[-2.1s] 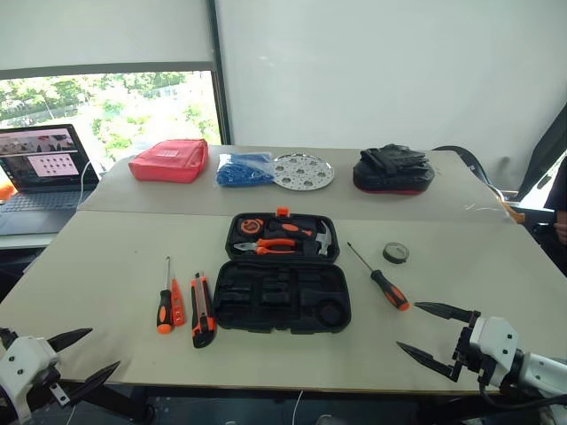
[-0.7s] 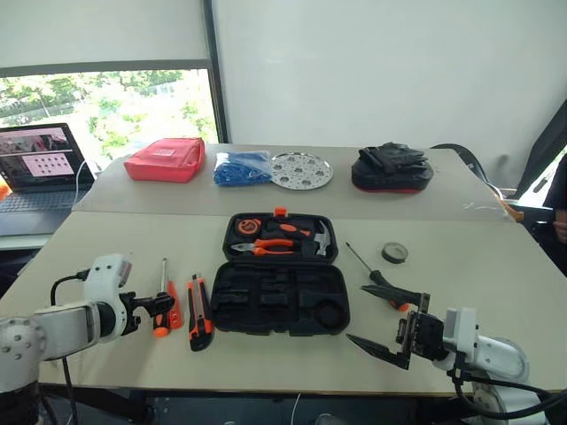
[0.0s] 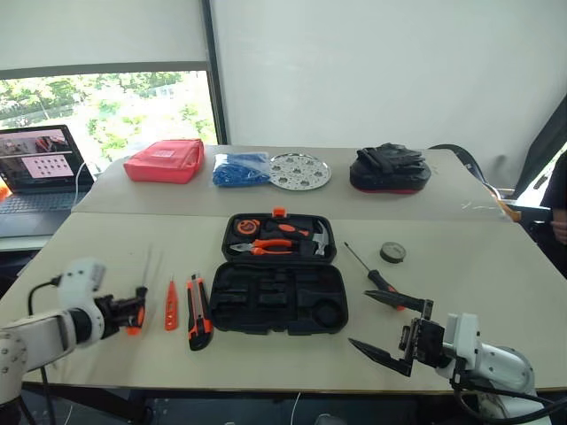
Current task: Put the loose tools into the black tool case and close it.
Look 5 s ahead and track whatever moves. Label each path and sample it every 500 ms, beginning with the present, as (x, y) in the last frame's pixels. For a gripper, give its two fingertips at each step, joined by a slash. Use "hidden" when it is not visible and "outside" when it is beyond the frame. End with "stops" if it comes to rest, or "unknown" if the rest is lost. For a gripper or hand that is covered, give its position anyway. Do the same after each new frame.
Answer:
black and orange screwdriver: (139, 299) (204, 233) (249, 250) (269, 271) (273, 267) (272, 267) (273, 268) (271, 270) (276, 268) (270, 269) (275, 266)
black and orange screwdriver: (380, 282) (395, 287) (393, 285) (390, 283) (392, 284) (391, 284) (392, 284) (389, 283) (391, 284) (385, 282) (384, 281)
orange voltage tester pen: (171, 305) (186, 297) (183, 299) (181, 300) (184, 298) (183, 299) (183, 300) (181, 301) (184, 300) (178, 302) (182, 299)
orange and black utility knife: (198, 313) (212, 307) (210, 309) (207, 309) (210, 307) (209, 308) (210, 308) (207, 310) (210, 310) (204, 311) (209, 309)
roll of black tape: (392, 252) (409, 259) (407, 257) (403, 254) (405, 256) (404, 255) (405, 256) (402, 254) (405, 256) (398, 253) (406, 253)
black tool case: (279, 274) (293, 275) (291, 275) (288, 274) (289, 270) (288, 270) (288, 270) (286, 270) (289, 271) (283, 270) (288, 269)
left gripper: (144, 303)/(141, 313) (200, 234)/(198, 243) (243, 247)/(239, 255) (260, 267)/(256, 273) (277, 264)/(266, 276) (278, 263)/(273, 268) (280, 264)/(276, 268) (278, 265)/(274, 269) (192, 270)/(199, 306) (194, 282)/(202, 321) (199, 280)/(207, 318)
right gripper: (363, 292)/(348, 338) (389, 287)/(370, 327) (404, 289)/(377, 327) (407, 290)/(376, 327) (401, 292)/(370, 329) (395, 295)/(367, 331) (395, 295)/(367, 331) (396, 293)/(368, 328) (448, 318)/(417, 347) (412, 267)/(390, 286) (382, 277)/(376, 285)

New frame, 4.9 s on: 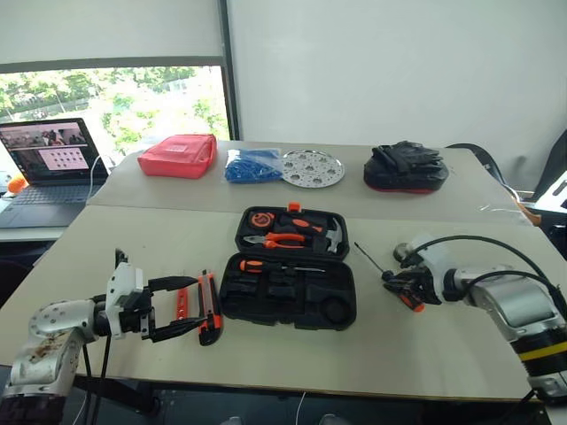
black and orange screwdriver: (276, 267) (273, 266) (270, 266) (267, 267) (266, 267) (264, 267) (264, 267) (266, 268) stops
black and orange screwdriver: (392, 282) (351, 279) (309, 277) (298, 276) (296, 277) (294, 277) (298, 278) (298, 278) (301, 280) stops
orange voltage tester pen: (183, 299) (180, 300) (178, 300) (175, 302) (174, 302) (172, 303) (172, 304) (174, 303) (176, 303) (161, 293) (160, 281)
roll of black tape: (406, 253) hidden hidden hidden hidden hidden (392, 250) (393, 250) (395, 252) stops
left gripper: (199, 280)/(207, 318) (196, 281)/(206, 319) (193, 283)/(205, 319) (192, 283)/(204, 319) (191, 283)/(203, 318) (184, 285)/(198, 320) (143, 304)/(163, 334) (92, 330)/(120, 344) (176, 304)/(173, 313) (171, 291)/(164, 299) (166, 281)/(159, 288)
right gripper: (390, 278)/(384, 285) (350, 274)/(346, 283) (310, 271)/(308, 281) (298, 271)/(296, 280) (295, 272)/(293, 280) (292, 270)/(290, 279) (313, 268)/(310, 283) (370, 277)/(361, 318) (348, 265)/(342, 313) (346, 260)/(340, 309) (353, 260)/(345, 309)

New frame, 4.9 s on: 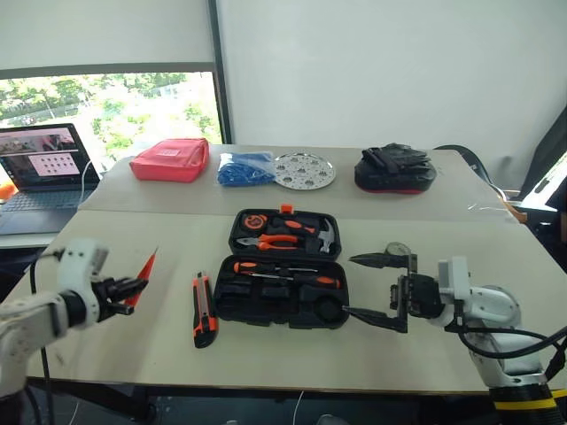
orange voltage tester pen: (141, 281) (238, 283) (260, 282) stops
left gripper: (148, 281)/(141, 288) (237, 281)/(233, 290) (257, 278)/(254, 287) (261, 276)/(257, 287) (266, 275)/(263, 288) (266, 274)/(262, 284) (266, 277)/(262, 282) (201, 278)/(210, 298) (143, 293)/(169, 318) (165, 302)/(193, 317) (197, 312)/(212, 321)
right gripper: (349, 259)/(342, 307) (367, 268)/(357, 315) (371, 274)/(358, 321) (371, 276)/(358, 322) (371, 276)/(359, 321) (370, 273)/(357, 319) (368, 271)/(355, 316) (366, 273)/(354, 318) (363, 276)/(354, 322) stops

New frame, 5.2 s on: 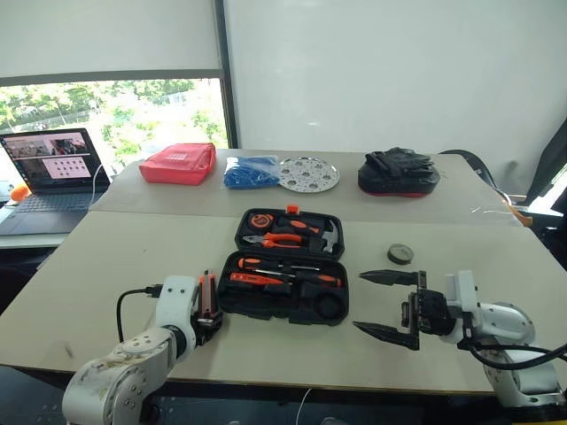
orange and black utility knife: (208, 307) (214, 280) (229, 259) (246, 281) (262, 299) (266, 301) stops
left gripper: (210, 316)/(220, 322) (207, 285)/(214, 298) (215, 259)/(217, 280) (230, 277)/(231, 296) (245, 293)/(244, 309) (256, 281)/(250, 313) (265, 284)/(259, 304) (270, 294)/(266, 299) (273, 299)/(269, 304) (278, 300)/(274, 304) (281, 293)/(277, 297)
right gripper: (359, 275)/(353, 322) (362, 277)/(355, 323) (367, 279)/(358, 325) (375, 287)/(364, 331) (381, 291)/(368, 335) (378, 289)/(365, 334) (377, 290)/(364, 335) (376, 292)/(364, 337) (376, 295)/(363, 340) stops

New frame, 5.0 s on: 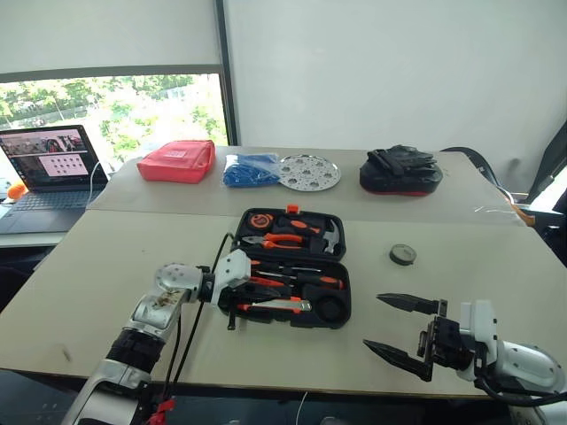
roll of black tape: (403, 255) (402, 256) (402, 255) (395, 251) (402, 252) (391, 248) (347, 250) (330, 299) (333, 304) (331, 307) (329, 307)
left gripper: (281, 293)/(277, 297) (276, 296)/(272, 300) (242, 265)/(247, 292) (206, 268)/(214, 305) (226, 255)/(237, 291) (230, 258)/(240, 294) (231, 267)/(238, 306) (229, 280)/(236, 321) (224, 279)/(231, 318) (207, 262)/(213, 283) (211, 262)/(210, 267)
right gripper: (376, 297)/(362, 340) (375, 295)/(361, 338) (427, 306)/(407, 341) (430, 273)/(406, 302) (403, 246)/(386, 267) (387, 247)/(381, 260) (346, 253)/(341, 263) (327, 305)/(323, 317) (332, 298)/(332, 314) (346, 271)/(349, 289) (356, 266)/(357, 270)

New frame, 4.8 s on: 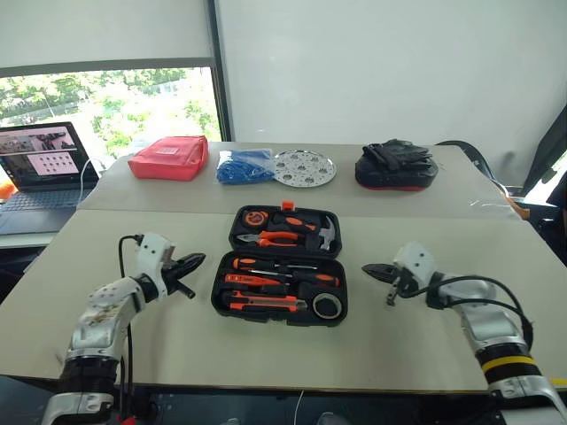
black and orange screwdriver: (268, 265) (271, 268) (270, 276) (268, 277) (267, 277) (268, 276) (268, 278) (268, 288) (267, 295) hidden hidden
black and orange screwdriver: (301, 277) (304, 280) (305, 288) (303, 289) (302, 289) (303, 288) (303, 289) (305, 298) (303, 306) hidden hidden
orange voltage tester pen: (253, 280) (256, 284) (256, 293) (254, 294) (252, 294) (252, 293) (253, 295) (253, 308) (251, 315) hidden hidden
orange and black utility knife: (263, 302) (267, 306) (268, 316) (266, 318) (264, 318) (265, 317) (265, 319) (268, 332) (265, 342) hidden hidden
roll of black tape: (327, 305) (332, 309) (334, 319) (332, 321) (331, 321) (331, 320) (332, 321) (337, 329) (336, 339) hidden hidden
black tool case: (282, 267) (285, 269) (285, 277) (283, 279) (282, 278) (283, 277) (283, 277) (284, 278) (283, 299) (285, 316) (285, 319)
left gripper: (206, 254)/(204, 259) (220, 275)/(219, 281) (218, 282)/(218, 290) (227, 252)/(226, 256) (237, 243)/(237, 249) (239, 243)/(237, 249) (233, 243)/(231, 250) (221, 252)/(221, 259) (212, 268)/(221, 284) (193, 290)/(204, 324) (192, 313)/(196, 335)
right gripper: (362, 267)/(363, 270) (346, 265)/(348, 270) (351, 269)/(348, 276) (346, 249)/(345, 252) (338, 244)/(337, 250) (332, 249)/(331, 255) (337, 245)/(336, 252) (346, 250)/(344, 257) (356, 265)/(345, 293) (363, 279)/(360, 319) (370, 328)/(370, 348)

